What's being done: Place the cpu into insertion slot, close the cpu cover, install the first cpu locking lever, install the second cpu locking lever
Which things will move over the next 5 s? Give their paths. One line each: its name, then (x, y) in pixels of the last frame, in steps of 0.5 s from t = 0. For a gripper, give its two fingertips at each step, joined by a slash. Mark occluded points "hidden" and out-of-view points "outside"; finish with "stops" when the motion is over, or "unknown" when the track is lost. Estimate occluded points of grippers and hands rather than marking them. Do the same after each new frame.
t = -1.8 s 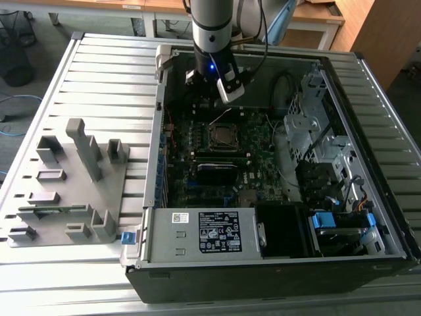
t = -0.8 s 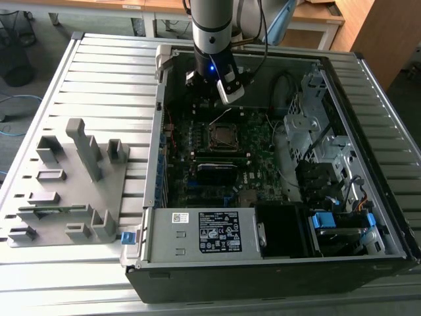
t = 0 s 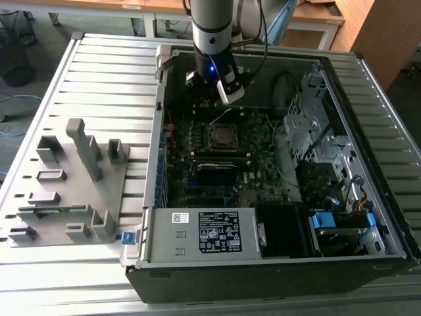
black robot gripper: (210, 111)/(213, 111) (211, 112)/(214, 112) (213, 112)/(216, 112) (214, 113)/(217, 113) (215, 114)/(219, 114) (216, 114)/(220, 114) (217, 113)/(221, 113) stops

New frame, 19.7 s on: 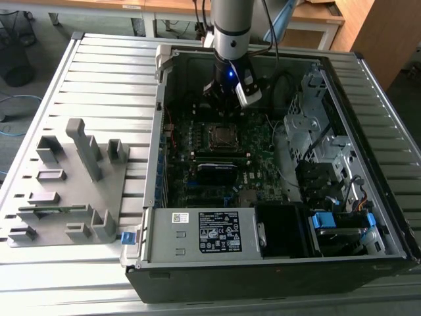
black robot gripper: (224, 121)/(227, 121) (223, 124)/(227, 124) (223, 127)/(226, 127) (222, 129)/(226, 129) (222, 132)/(225, 132) stops

